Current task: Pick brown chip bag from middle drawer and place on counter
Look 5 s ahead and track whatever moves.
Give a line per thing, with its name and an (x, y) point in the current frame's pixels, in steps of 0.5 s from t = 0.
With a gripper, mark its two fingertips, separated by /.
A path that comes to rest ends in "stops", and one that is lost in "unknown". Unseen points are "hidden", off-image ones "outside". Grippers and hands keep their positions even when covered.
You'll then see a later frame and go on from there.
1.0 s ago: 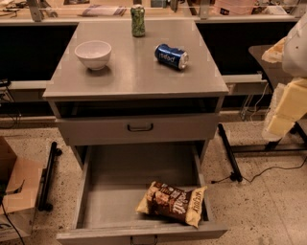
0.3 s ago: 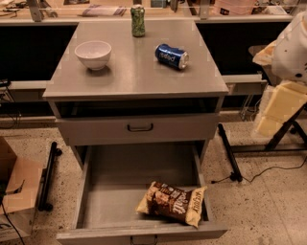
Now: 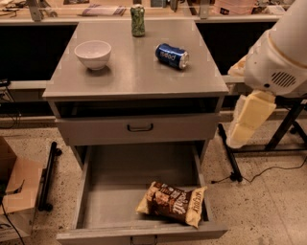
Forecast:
robot gripper: (233, 144)/(229, 72) (207, 160)/(209, 92) (190, 175)/(198, 114) (187, 176)/(195, 117) (180, 188)/(191, 138) (173, 200)/(187, 158) (170, 208)/(185, 168) (167, 215)/(184, 177) (166, 217)/(182, 181) (165, 211)/(177, 187) (165, 203)/(171, 192)

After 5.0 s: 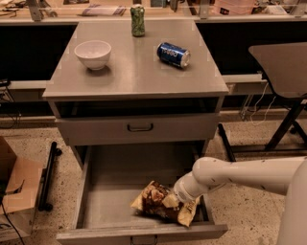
brown chip bag: (166, 203) (159, 202) (159, 193) (167, 160) (177, 109) (178, 104) (176, 99) (163, 85) (151, 77) (144, 73) (136, 70)
robot gripper: (165, 203)/(171, 192) (159, 195)/(162, 189) (159, 185)/(162, 179) (168, 153)/(171, 146) (180, 100)/(184, 90) (180, 94)/(185, 84) (178, 88)/(183, 78) (165, 74)/(169, 63) (153, 66)/(156, 56) (145, 62)/(148, 53) (137, 60)/(141, 51)

